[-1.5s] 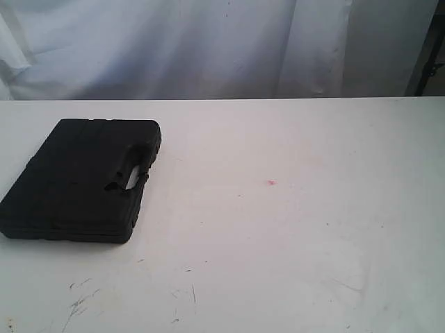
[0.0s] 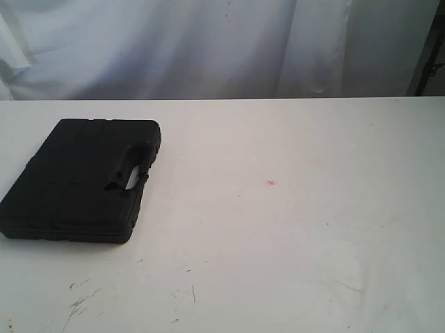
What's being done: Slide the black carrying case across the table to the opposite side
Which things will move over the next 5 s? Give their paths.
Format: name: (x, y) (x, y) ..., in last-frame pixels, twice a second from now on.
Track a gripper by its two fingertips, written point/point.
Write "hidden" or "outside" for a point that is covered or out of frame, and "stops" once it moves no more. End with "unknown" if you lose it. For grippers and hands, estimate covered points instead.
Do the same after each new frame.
black carrying case: (81, 182) (81, 182) (81, 182) (81, 182) (81, 182) (81, 182) (81, 182) (81, 182) (81, 182) (92, 184) (111, 188)
robot's left gripper: outside outside outside (49, 59)/(49, 59) (108, 109)/(109, 109) (121, 140)/(152, 135) (135, 147)/(166, 142) (134, 168)/(164, 164) (141, 183)/(169, 179) (155, 183)/(163, 182) (177, 187)/(185, 187)

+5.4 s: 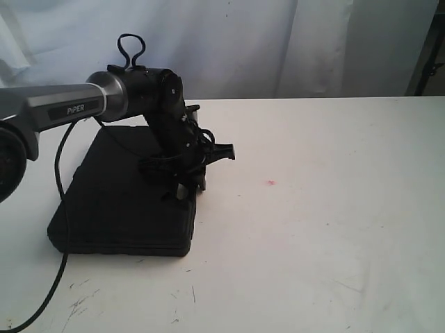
black carrying case: (130, 193) (147, 188) (152, 189) (157, 190) (161, 191) (168, 191) (164, 190) stops
robot's left gripper: (199, 191)/(207, 189) (215, 183)/(223, 181) (218, 187)/(226, 186) (224, 187)/(231, 186) (225, 190)/(233, 189) (236, 188)/(244, 187) (225, 189)/(265, 181) (225, 162)/(263, 157) (194, 113)/(194, 113) (148, 98)/(148, 98) (64, 89)/(64, 89)

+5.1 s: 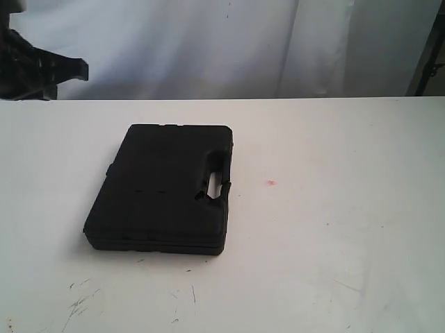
robot's left gripper: (55, 95)/(55, 95) (6, 112)/(6, 112) outside outside outside outside outside outside stops

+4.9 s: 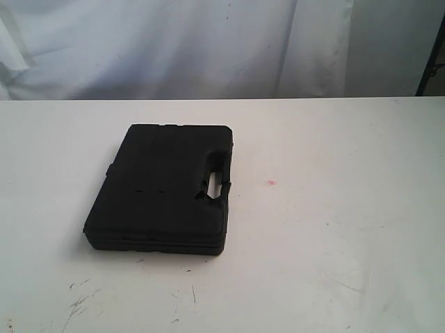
robot's right gripper: outside outside outside outside outside outside (327, 92)/(327, 92) (241, 137)/(241, 137) (210, 154)/(238, 161) (208, 166)/(235, 174) (215, 180)/(238, 186)

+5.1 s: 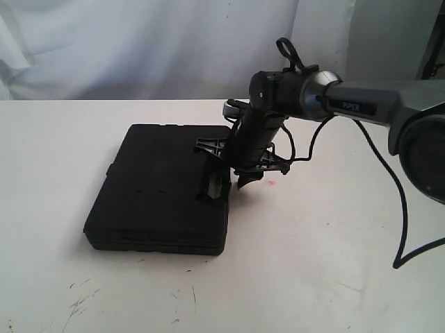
black carrying case: (163, 190) (169, 191) (208, 192) (246, 191) (276, 187) (307, 182) (324, 181) (322, 184) stops
robot's right gripper: (216, 180)/(237, 186) (225, 185)/(233, 187) (264, 182)/(273, 183) (292, 182)/(301, 183) (321, 182)/(331, 182) (348, 179)/(358, 180) (363, 170)/(372, 170) (361, 174)/(371, 174) (356, 128)/(386, 130) (371, 44)/(371, 44) (401, 33)/(401, 33)

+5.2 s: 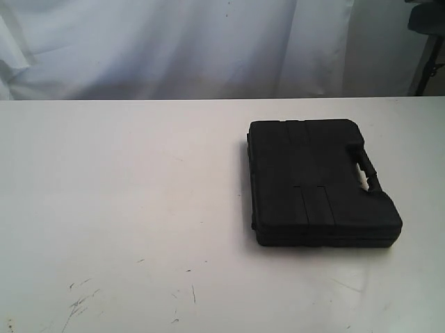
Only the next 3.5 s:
robot's right gripper: (420, 11)/(420, 11) outside outside outside outside outside stops

